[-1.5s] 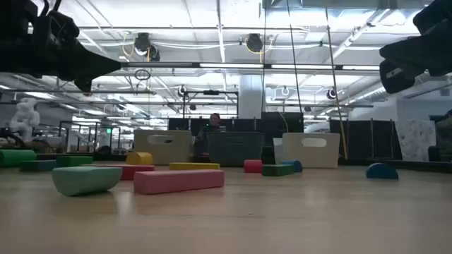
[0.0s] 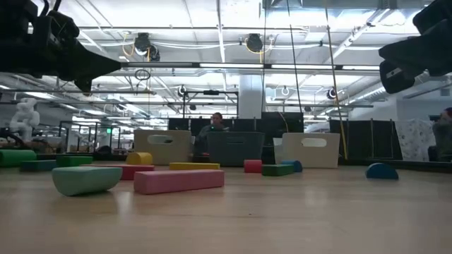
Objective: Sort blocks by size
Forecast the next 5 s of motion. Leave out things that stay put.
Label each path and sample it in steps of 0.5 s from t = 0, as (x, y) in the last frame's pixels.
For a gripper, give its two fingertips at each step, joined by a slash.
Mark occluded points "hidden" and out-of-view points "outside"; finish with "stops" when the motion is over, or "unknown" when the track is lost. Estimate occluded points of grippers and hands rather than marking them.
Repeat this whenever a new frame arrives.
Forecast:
robot's left gripper: (121, 66)/(121, 65) (121, 65)/(121, 65) (122, 68)/(121, 67) (123, 78)/(120, 68) (124, 74)/(121, 64) (85, 96)/(80, 92) (69, 117)/(55, 116) (74, 133)/(65, 132) (48, 136)/(16, 139) (44, 143)/(3, 145) (24, 126)/outside
robot's right gripper: (382, 51)/(382, 51) (375, 51)/(374, 51) (361, 60)/(359, 63) (352, 74)/(350, 85) (343, 89)/(344, 98) (342, 96)/(341, 103) (341, 104)/(341, 111) (335, 95)/(335, 106) (335, 102)/(335, 112) (337, 115)/(337, 124) (338, 114)/(336, 125)

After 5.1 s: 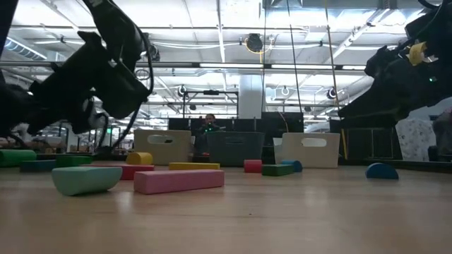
green cylinder block: (16, 158) (16, 158) (17, 158) (19, 158) (21, 158) (23, 158) (23, 158) (32, 154) (82, 132) (142, 109) (158, 140)
robot's left gripper: (27, 131)/outside (22, 141)/(9, 159) (7, 149)/outside (7, 157)/outside (7, 161)/outside (8, 163)/outside (10, 162)/outside (8, 162)/(0, 166) (77, 135)/(77, 136) (144, 114)/(148, 114) (157, 142)/(162, 143)

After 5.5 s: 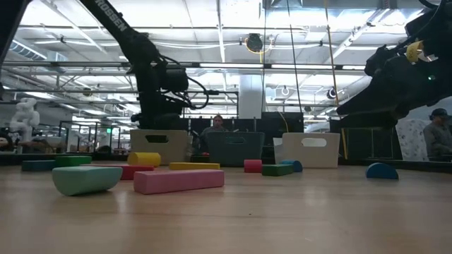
yellow cylinder block: (144, 160) (146, 160) (145, 160) (146, 160) (147, 160) (148, 160) (151, 154) (157, 123) (164, 113) (162, 133) hidden
robot's left gripper: (156, 148)/(161, 150) (164, 119)/(170, 120) (158, 113)/(165, 114) (140, 135)/(153, 141) (137, 156)/(152, 162) (137, 165)/(147, 170) (142, 156)/(149, 158) (150, 127)/(156, 127) (158, 117)/(164, 117) (162, 138)/(168, 139) (159, 153)/(164, 156)
robot's right gripper: (336, 111)/(336, 124) (336, 111)/(336, 124) (340, 110)/(337, 126) (345, 103)/(338, 121) (345, 103)/(338, 121) (345, 103)/(338, 122) (344, 103)/(338, 122) (342, 105)/(338, 122) (342, 108)/(339, 124) stops

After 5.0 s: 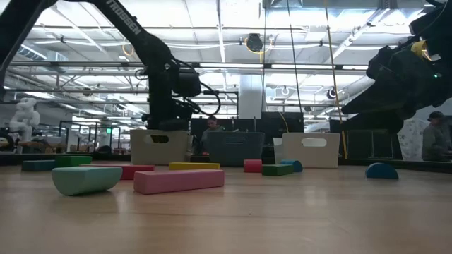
red cylinder block: hidden hidden hidden hidden hidden hidden hidden hidden (367, 116) (317, 94) (307, 85)
robot's left gripper: (159, 153)/(164, 156) (160, 142)/(166, 147) (181, 106)/(187, 108) (221, 88)/(225, 86) (256, 97)/(259, 93) (279, 104)/(282, 100) (280, 104)/(284, 100) (281, 102)/(289, 92) (291, 86)/(300, 73) (295, 81)/(302, 72) (299, 78)/(305, 71)
robot's right gripper: (341, 111)/(340, 126) (345, 122)/(348, 134) (399, 130)/(404, 142) outside outside outside outside outside (341, 116)/(339, 116) (306, 95)/(306, 96) (300, 91)/(301, 92)

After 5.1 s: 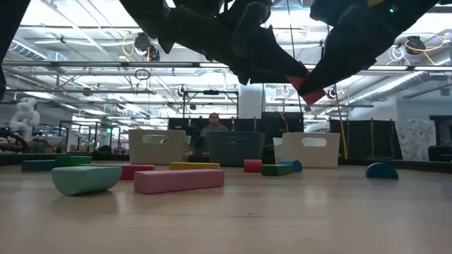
red cylinder block: (305, 83) (294, 91) (283, 99) (248, 95) (209, 96) (187, 110) (169, 127) (161, 138) (160, 143) hidden hidden
robot's left gripper: (299, 78)/(304, 72) (299, 78)/(303, 73) (282, 95)/(286, 91) (245, 88)/(250, 86) (206, 88)/(210, 88) (184, 103)/(189, 104) (164, 129)/(169, 131) (157, 140)/(161, 142) (157, 141)/(164, 142) (166, 135)/(173, 136) (174, 106)/(181, 105)
robot's right gripper: (301, 91)/(301, 92) (300, 91)/(301, 93) (323, 113)/(324, 111) (348, 128)/(350, 122) (357, 130)/(357, 123) (374, 130)/(370, 122) (378, 131)/(373, 123) (381, 133)/(374, 124) (381, 133)/(372, 123) (363, 124)/(358, 112) (400, 117)/(394, 112)

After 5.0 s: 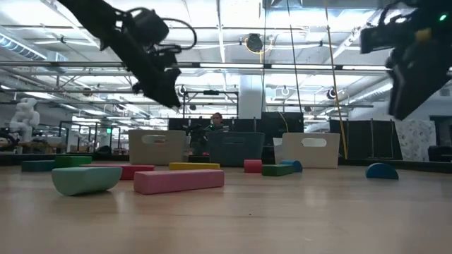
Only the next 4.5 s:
blue cylinder block: hidden hidden hidden hidden hidden hidden hidden hidden (295, 32) (265, 37)
robot's left gripper: (174, 106)/(181, 105) (194, 85)/(200, 82) (204, 72)/(209, 67) (207, 76)/(212, 73) (211, 85)/(216, 82) (211, 85)/(216, 83) (212, 77)/(217, 75) (212, 72)/(217, 70) (224, 43)/(222, 42) (223, 24)/(215, 28)
robot's right gripper: (400, 117)/(394, 112) outside outside outside outside outside outside outside (331, 35)/(315, 60) (261, 24)/(249, 57)

